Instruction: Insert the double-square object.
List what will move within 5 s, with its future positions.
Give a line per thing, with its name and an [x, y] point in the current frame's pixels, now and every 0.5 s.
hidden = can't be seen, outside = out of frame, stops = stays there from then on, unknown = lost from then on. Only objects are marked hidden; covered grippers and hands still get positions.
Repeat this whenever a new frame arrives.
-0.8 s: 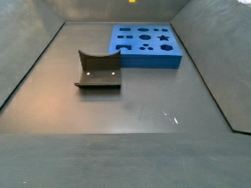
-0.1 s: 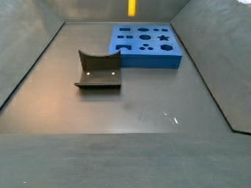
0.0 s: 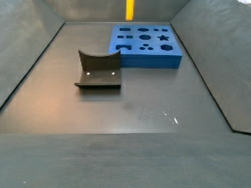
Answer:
yellow double-square peg: [130, 9] [120, 10] [114, 11] [117, 12] [120, 13] [123, 14] [123, 14] [122, 15] [123, 17] [124, 18] [126, 18]

